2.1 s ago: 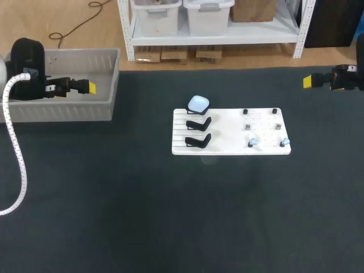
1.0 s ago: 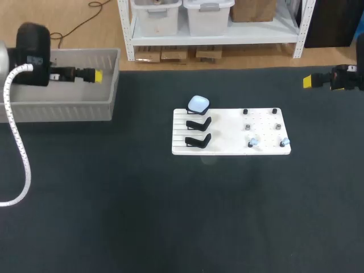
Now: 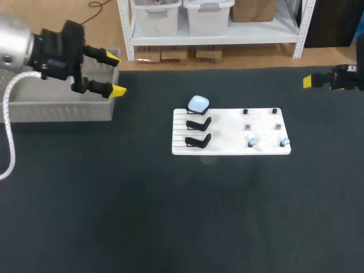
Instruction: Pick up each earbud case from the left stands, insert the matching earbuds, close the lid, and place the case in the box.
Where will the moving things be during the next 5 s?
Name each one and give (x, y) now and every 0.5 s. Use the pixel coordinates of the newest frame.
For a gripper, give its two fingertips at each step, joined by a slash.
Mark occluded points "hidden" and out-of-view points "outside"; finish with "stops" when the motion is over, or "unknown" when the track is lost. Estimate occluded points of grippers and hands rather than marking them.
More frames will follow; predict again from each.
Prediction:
robot's left gripper: (118, 64)/(123, 90) (142, 74)/(142, 98) (162, 85)/(158, 106) (176, 92)/(171, 110) (183, 99)/(180, 110) (189, 98)/(188, 112) (194, 99)/(193, 111) (196, 99)/(195, 109) (196, 101)/(196, 110) (197, 101)/(196, 110) (198, 104)/(198, 110)

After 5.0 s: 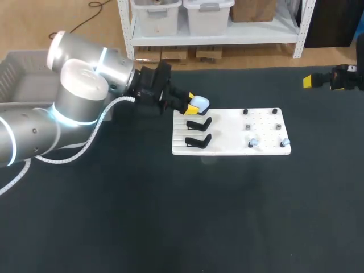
light blue earbud case: (199, 104) (195, 99) (191, 93) (188, 87) (187, 84) (189, 86) (191, 91) (193, 96) stops
robot's left gripper: (198, 104)/(198, 110) (193, 97)/(193, 103) (193, 87)/(193, 93) (186, 77)/(186, 83) (184, 82)/(185, 89) (188, 85)/(188, 91) (192, 95)/(193, 101) stops
robot's right gripper: (305, 85)/(331, 87) (305, 85)/(331, 87) (305, 85)/(331, 87) (305, 85)/(331, 87) (305, 85)/(331, 87) (305, 85)/(331, 87) (277, 97)/(302, 94) (242, 104)/(268, 98) (216, 112)/(244, 104) (200, 110)/(229, 101) (195, 105)/(224, 98)

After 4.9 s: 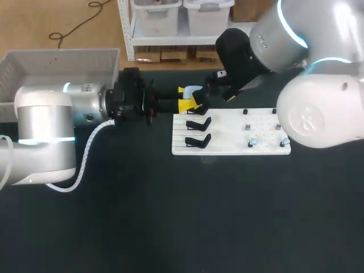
light blue earbud case: (195, 96) (195, 96) (194, 95) (191, 94) (188, 92) stops
robot's right gripper: (196, 105)/(224, 99) (196, 103)/(225, 96) (199, 95)/(228, 89) (208, 80)/(239, 72) (249, 105)/(281, 91) (272, 137)/(304, 123) (281, 147)/(304, 134) (285, 146)/(299, 135) (285, 146)/(296, 136) (285, 146)/(295, 137) (286, 145)/(292, 140)

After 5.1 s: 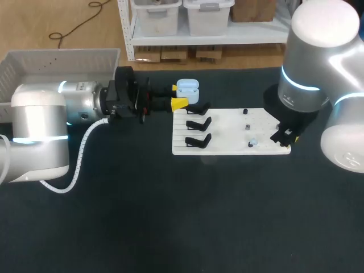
light blue earbud case: (188, 92) (188, 92) (188, 92) (188, 92) (189, 94) (193, 99) (195, 100) stops
light blue earbud: hidden hidden (268, 111) (235, 92) (227, 90) (217, 90) (208, 91) (206, 92) (202, 93) stops
robot's left gripper: (187, 93)/(187, 100) (187, 93)/(187, 100) (187, 93)/(187, 99) (187, 93)/(187, 99) (188, 94)/(188, 101) (192, 99)/(192, 106) (195, 101)/(195, 108) stops
robot's right gripper: (287, 145)/(291, 141) (284, 140)/(289, 136) (264, 112)/(271, 109) (232, 97)/(239, 95) (227, 93)/(235, 92) (215, 91)/(222, 92) (206, 94)/(213, 94) (205, 95)/(212, 96) (200, 95)/(207, 97) stops

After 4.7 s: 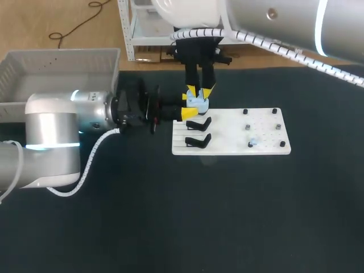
robot's right gripper: (200, 97)/(206, 98) (201, 98)/(207, 99) (200, 100)/(206, 102) (191, 95)/(214, 99) (217, 103)/(236, 106) (247, 120)/(263, 125) (249, 132)/(263, 137) (250, 142)/(264, 145) (252, 143)/(263, 145) (253, 144)/(260, 145) (252, 143)/(259, 145)

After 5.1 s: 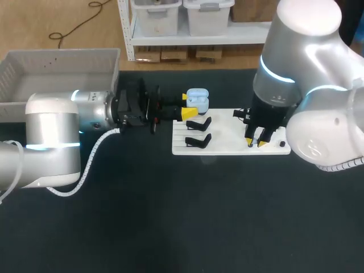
light blue earbud: (254, 142) (255, 138) (246, 116) (237, 94) (220, 94) (204, 93) (195, 93) (194, 93) (193, 94) (192, 94) (193, 99)
robot's right gripper: (252, 143)/(259, 145) (254, 141)/(260, 142) (253, 124)/(259, 126) (236, 96)/(243, 97) (205, 88)/(212, 88) (194, 95)/(201, 95) (192, 97)/(200, 96) (191, 96)/(198, 96) (191, 98)/(198, 97) (190, 98)/(197, 97) (173, 95)/(202, 92)

